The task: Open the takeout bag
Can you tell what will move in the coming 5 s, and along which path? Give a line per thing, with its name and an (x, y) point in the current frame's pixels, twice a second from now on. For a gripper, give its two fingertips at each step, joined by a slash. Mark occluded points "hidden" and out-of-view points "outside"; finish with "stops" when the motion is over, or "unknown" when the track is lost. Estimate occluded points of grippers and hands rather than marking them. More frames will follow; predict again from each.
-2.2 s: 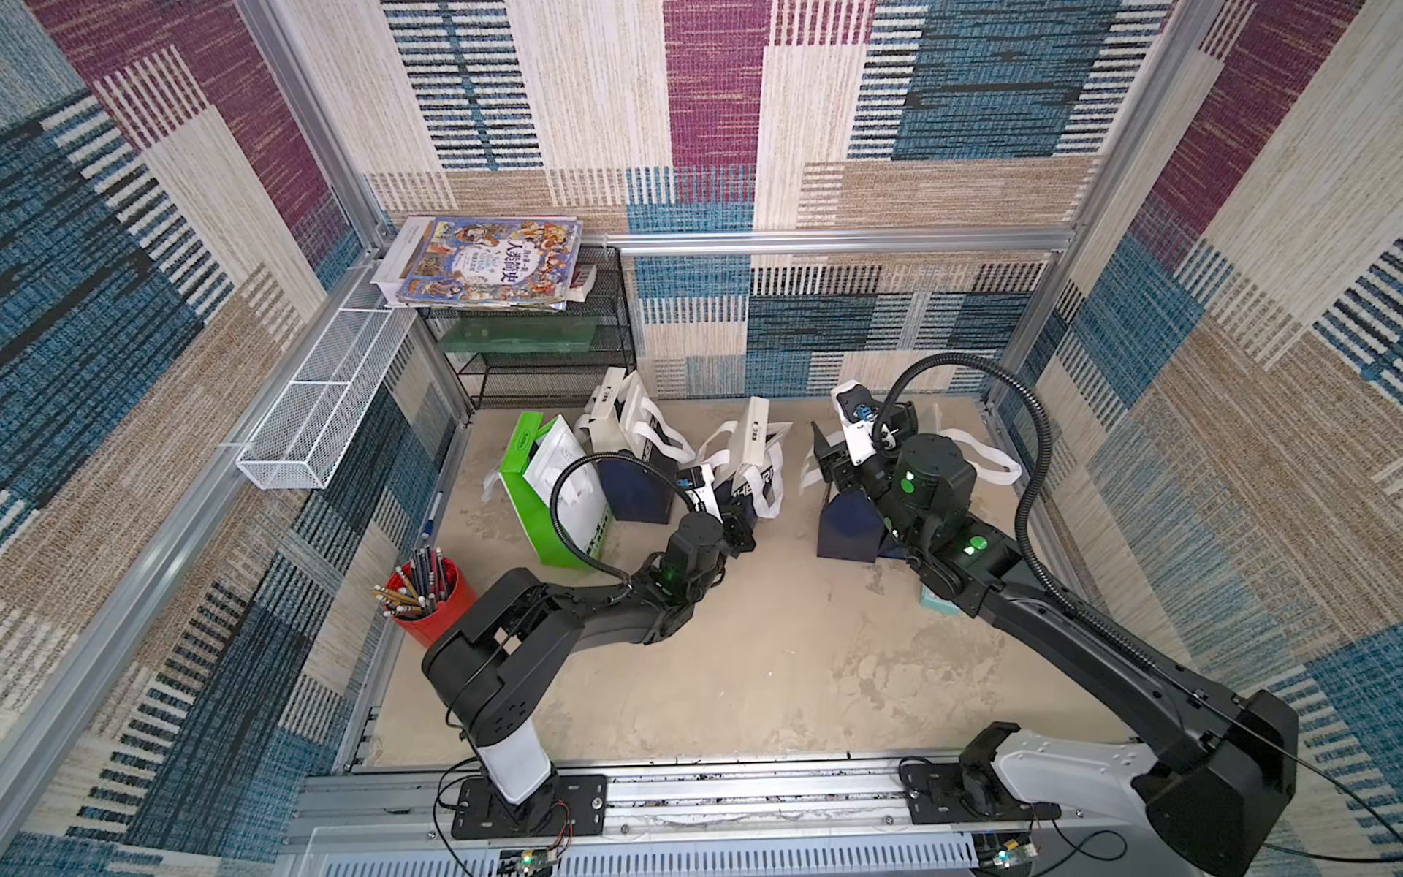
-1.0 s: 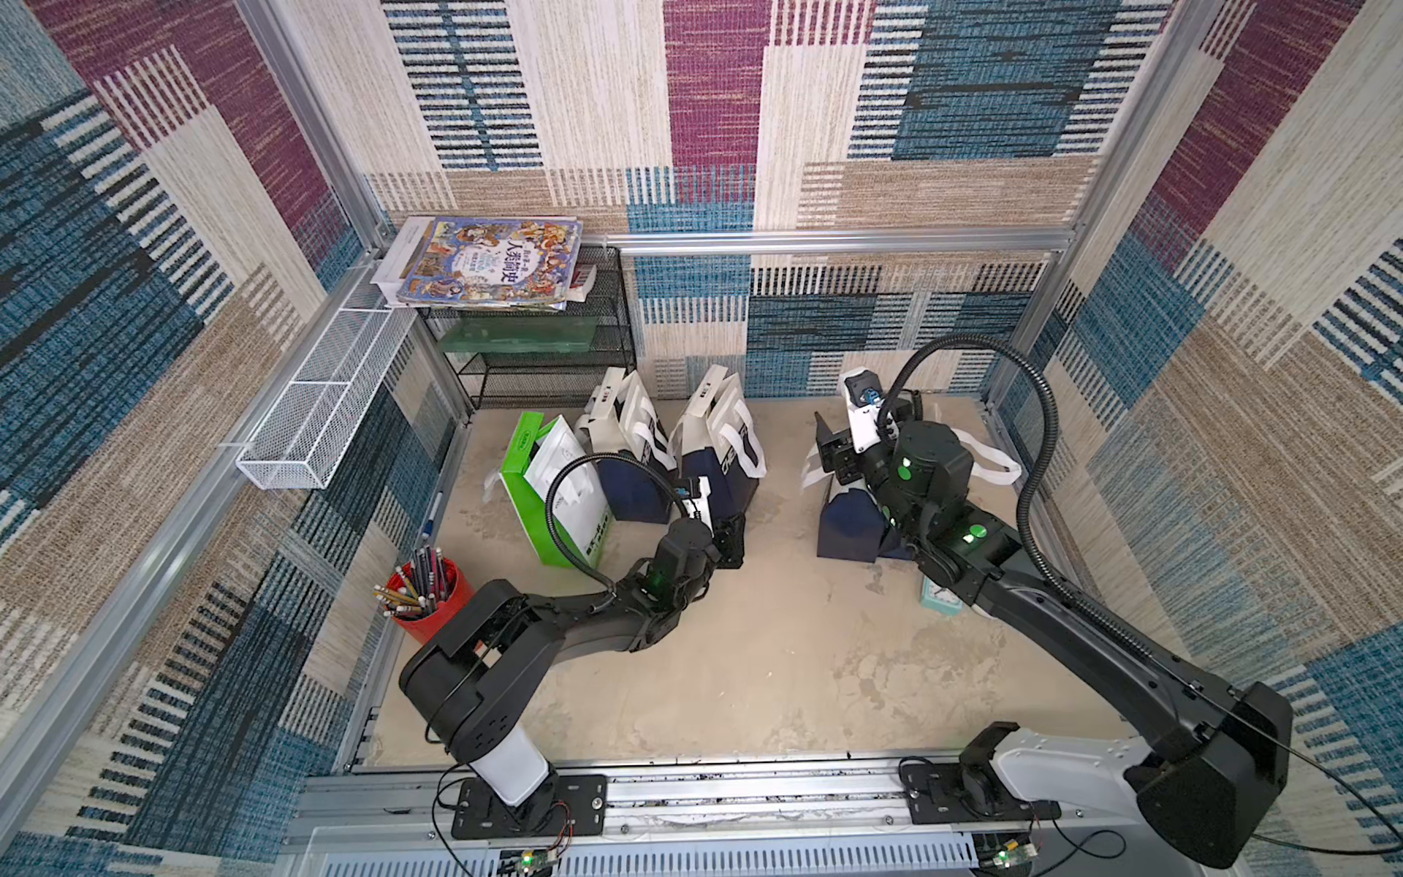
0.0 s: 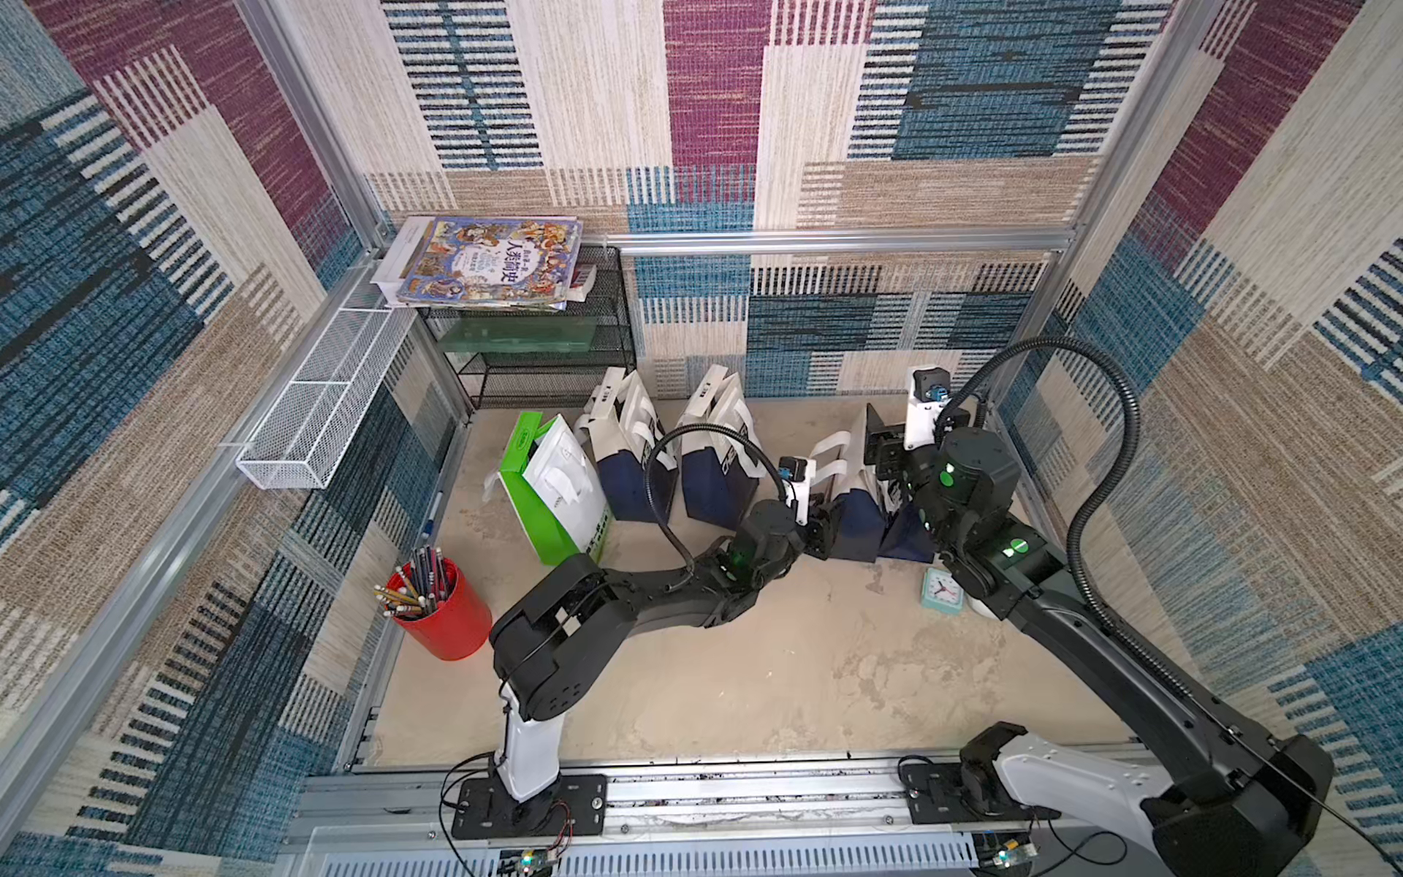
navy and white takeout bag: (853, 491) (846, 482) (835, 495) (824, 508) (816, 517) (814, 517) (812, 517) (815, 517) (818, 517) stops
robot's left gripper: (824, 497)/(844, 503) (827, 487)/(828, 488) (810, 493)/(811, 493) (783, 509)/(783, 509) (767, 497)/(787, 513) (749, 521)/(770, 537) (778, 533)/(798, 549) (800, 511)/(819, 521) (814, 507)/(825, 512) (824, 514)/(827, 516) (827, 515)/(827, 515)
robot's right gripper: (870, 406)/(927, 398) (872, 409)/(928, 401) (869, 411)/(926, 401) (862, 414)/(918, 403) (861, 415)/(917, 404) (859, 418)/(914, 406) (859, 421)/(914, 408) (864, 421)/(920, 409) (866, 426)/(922, 413) (848, 460)/(901, 434) (823, 489)/(870, 455)

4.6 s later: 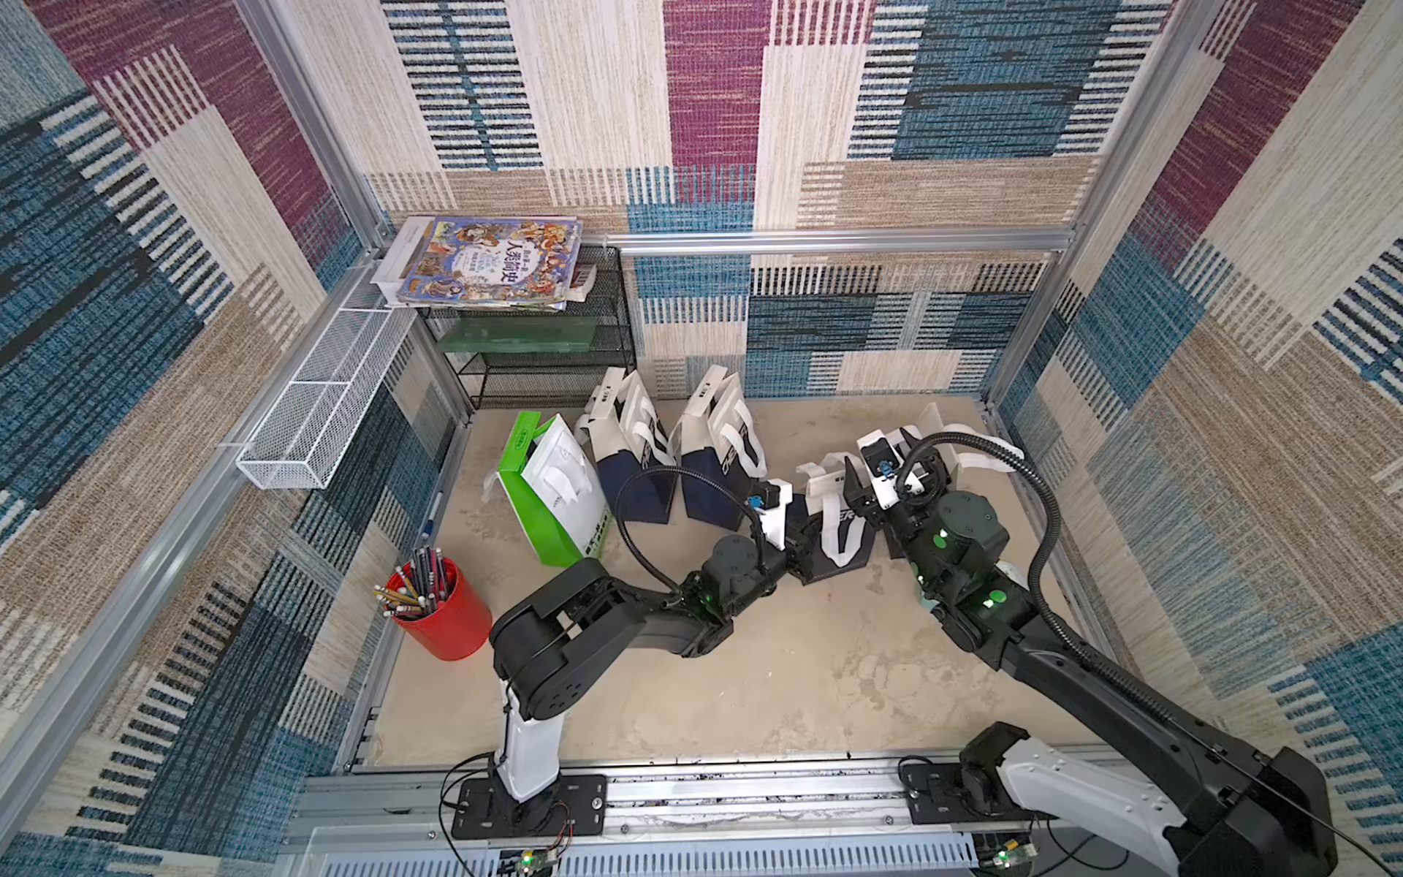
navy and white takeout bag: (827, 520) (829, 520) (833, 524) (834, 526) (821, 516) (808, 506) (800, 499) (799, 478) (798, 453) (805, 465) (805, 466)
robot's left gripper: (825, 514)/(826, 515) (828, 515)/(828, 515) (828, 514)/(828, 515) (828, 514)/(829, 514) (819, 518)/(819, 518) (796, 517)/(796, 517) (789, 510)/(790, 510) (793, 482)/(794, 482) (770, 463)/(811, 468) (776, 507)/(809, 515) (835, 548)/(866, 569)
robot's right gripper: (847, 459)/(899, 432) (817, 492)/(862, 458) (816, 485)/(861, 451) (819, 467)/(861, 438) (831, 453)/(838, 447) (833, 443)/(836, 440) (856, 395)/(914, 372) (885, 419)/(943, 409) (880, 430)/(935, 421) (892, 424)/(949, 420) (915, 418)/(972, 421)

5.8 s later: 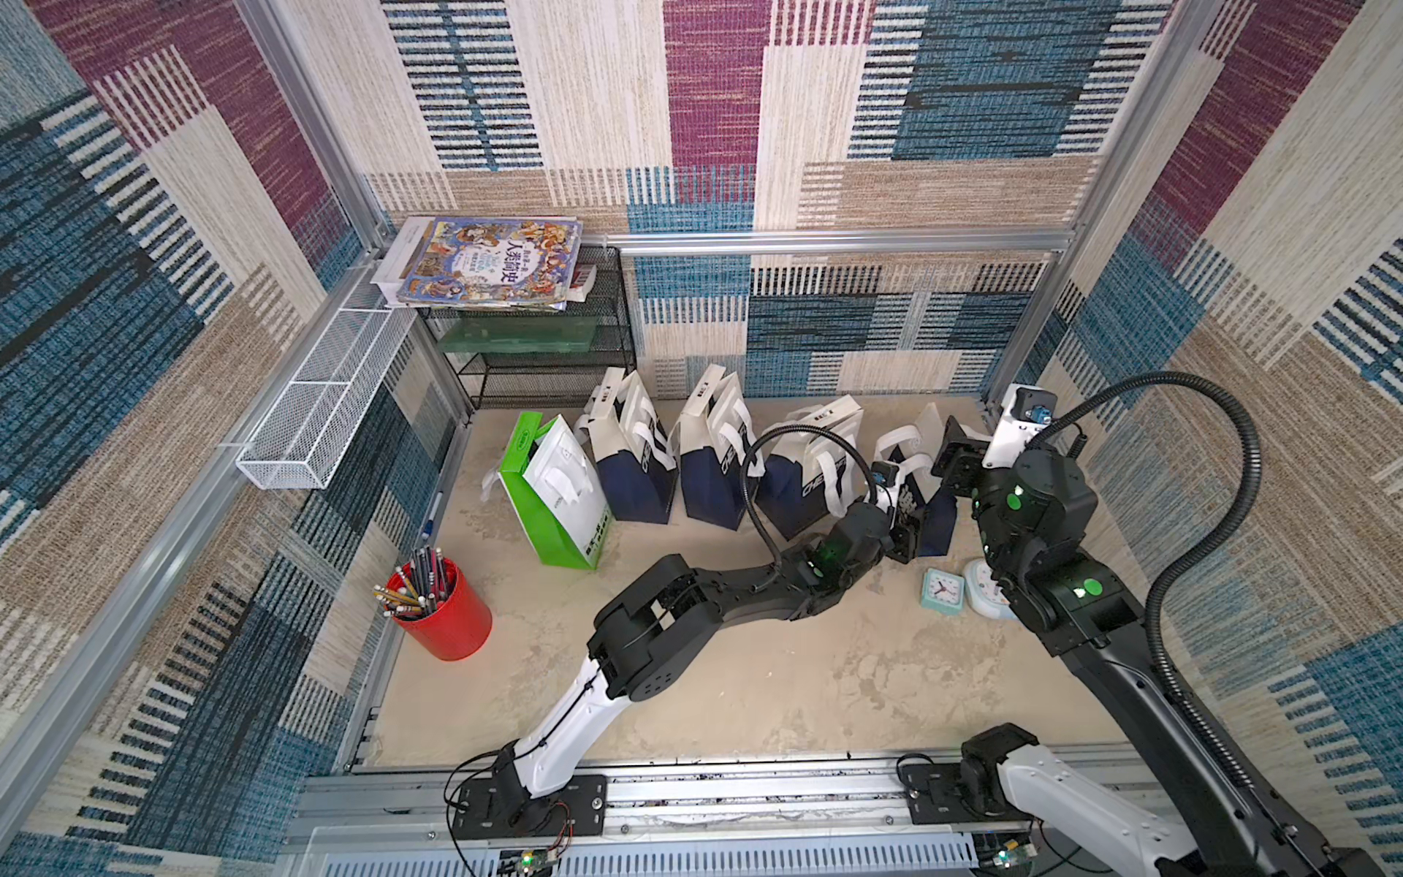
navy and white takeout bag: (925, 487) (923, 487) (919, 487) (920, 484) (924, 480) (930, 478) (932, 480) (908, 490) (884, 500) (873, 503) (873, 502)
robot's left gripper: (898, 498)/(930, 510) (881, 492)/(909, 503) (870, 502)/(901, 522) (911, 520)/(939, 546) (919, 497)/(946, 510) (939, 488)/(943, 489) (912, 494)/(912, 494) (855, 517)/(855, 517) stops
robot's right gripper: (951, 419)/(1010, 428) (952, 430)/(1012, 438) (956, 435)/(1022, 442) (967, 435)/(1035, 443) (1001, 430)/(1074, 443) (1005, 442)/(1079, 455) (989, 458)/(1055, 464) (904, 501)/(965, 478) (867, 490)/(921, 463) stops

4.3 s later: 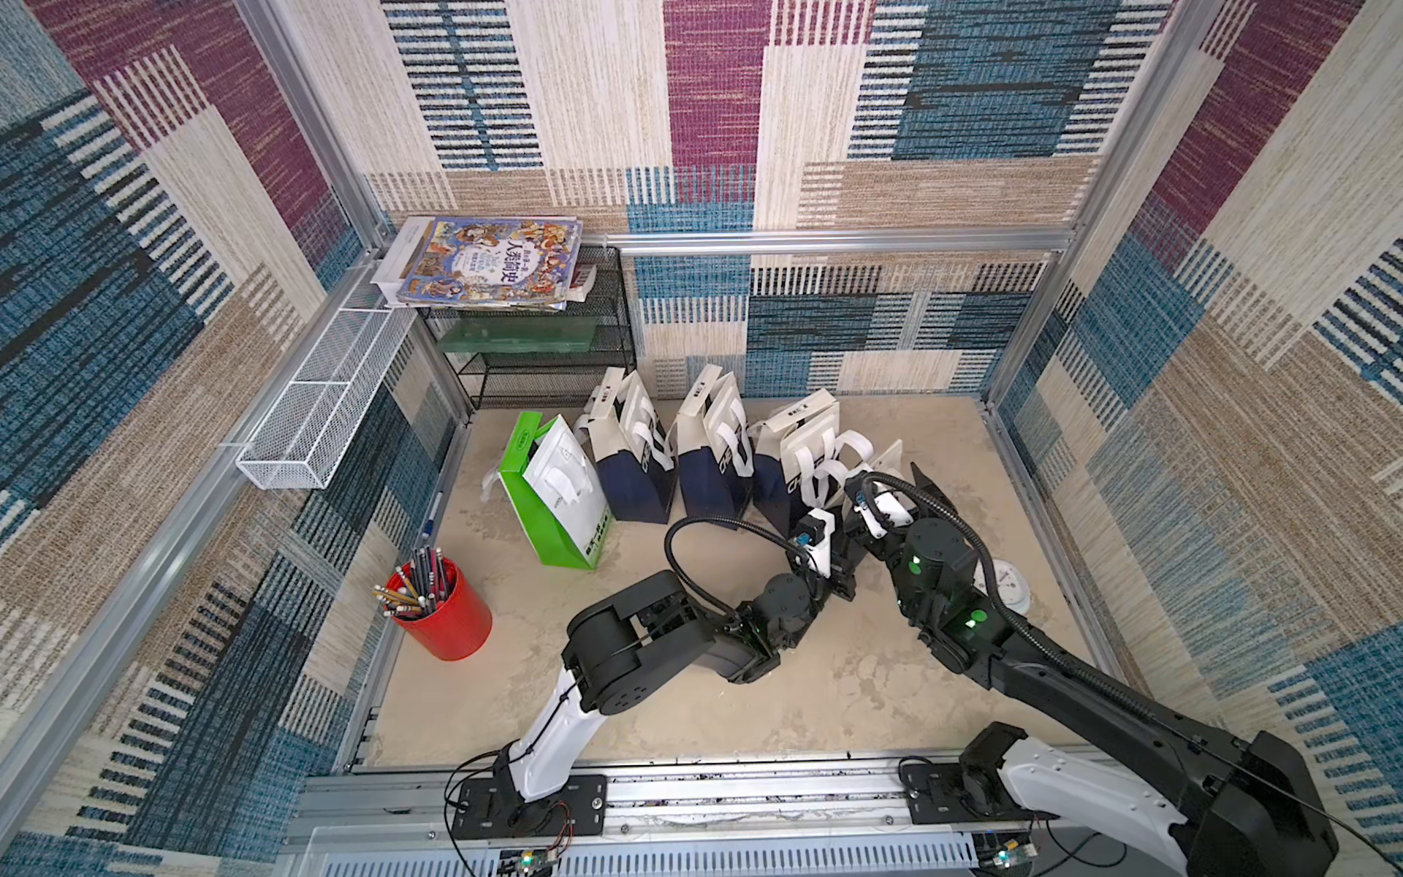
robot's right gripper: (859, 494)/(911, 466) (857, 490)/(911, 464) (872, 478)/(922, 460) (857, 499)/(914, 475) (863, 493)/(920, 471) (852, 502)/(907, 475) (854, 493)/(909, 469) (868, 481)/(881, 475) (879, 456)/(881, 455) (865, 508)/(920, 483) (850, 505)/(903, 478)

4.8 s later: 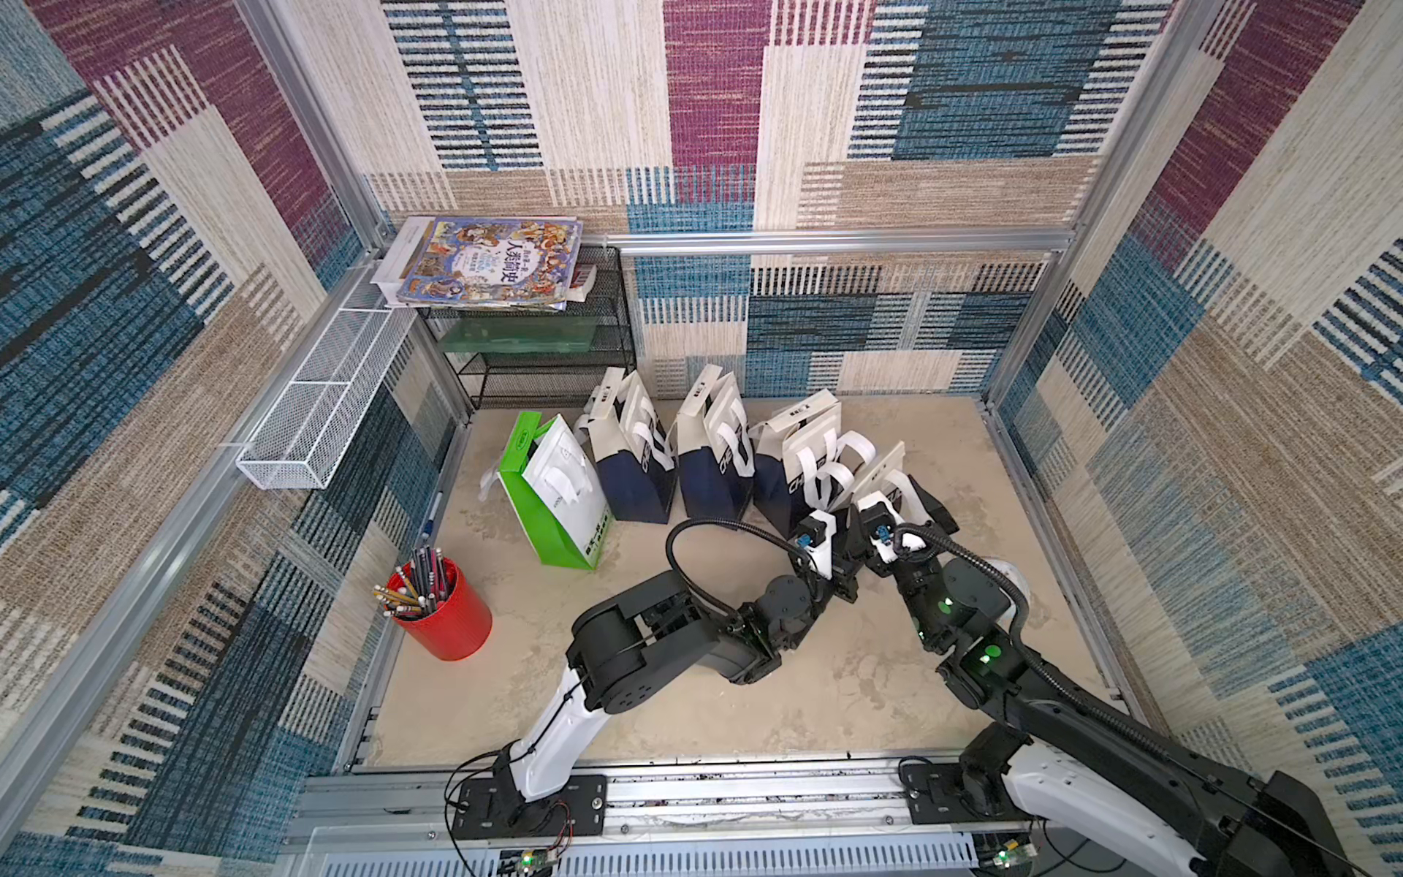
robot's right gripper: (854, 505)/(909, 478) (854, 501)/(903, 477) (853, 495)/(896, 473) (854, 487)/(862, 482) (861, 478)/(862, 477) (856, 468)/(858, 463) (882, 470)/(930, 452) (865, 499)/(915, 474) (867, 483)/(917, 464) (850, 488)/(895, 467) (856, 472)/(890, 457)

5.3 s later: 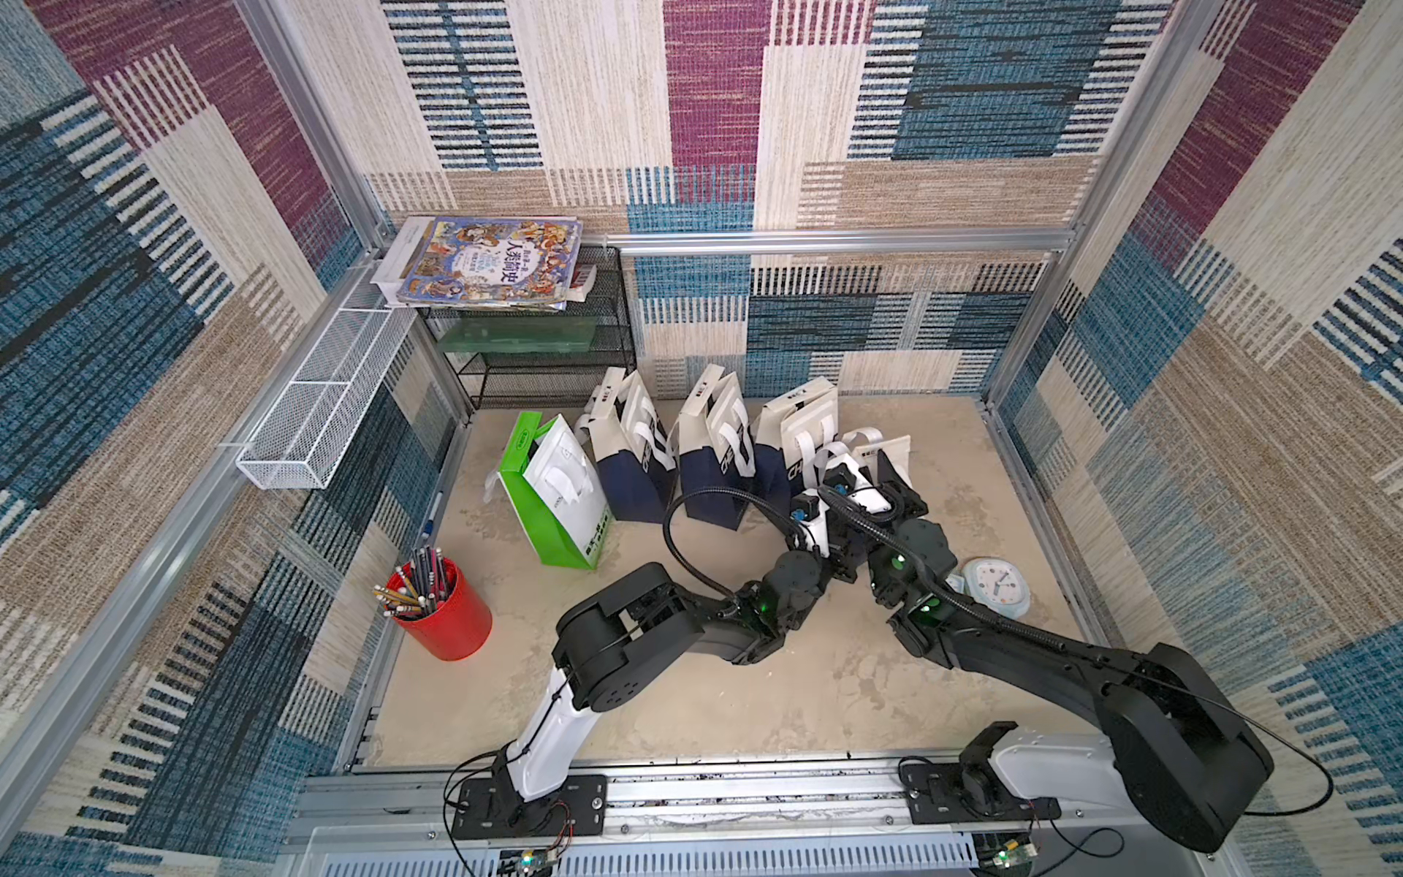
robot's right gripper: (865, 460)/(883, 452) (881, 442)/(890, 439) (883, 431)/(894, 427) (882, 472)/(929, 452) (854, 480)/(896, 457) (845, 472)/(886, 449) (842, 457)/(870, 440) (855, 441)/(865, 435) (875, 418)/(876, 417) (853, 418)/(885, 376) (894, 378)/(956, 357)

